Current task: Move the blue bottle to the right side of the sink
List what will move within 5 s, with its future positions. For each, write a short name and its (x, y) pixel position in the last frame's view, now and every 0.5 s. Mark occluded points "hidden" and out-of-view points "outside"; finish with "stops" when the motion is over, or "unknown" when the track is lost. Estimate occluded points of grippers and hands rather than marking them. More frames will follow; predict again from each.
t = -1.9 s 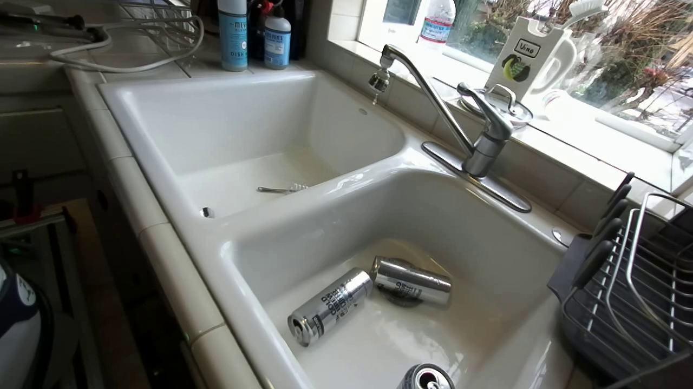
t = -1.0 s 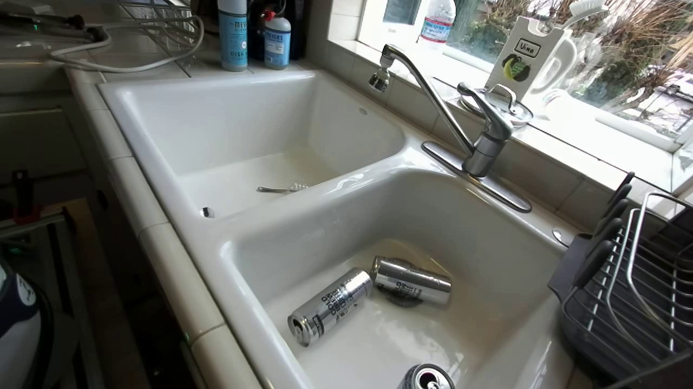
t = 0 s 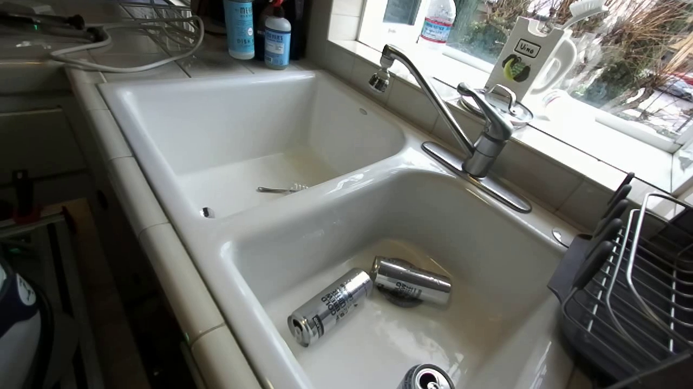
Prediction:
blue dish soap bottle: (238, 19) (265, 10) (286, 22) (326, 24) (328, 25) (406, 42) (615, 60) (684, 69) hidden hidden hidden

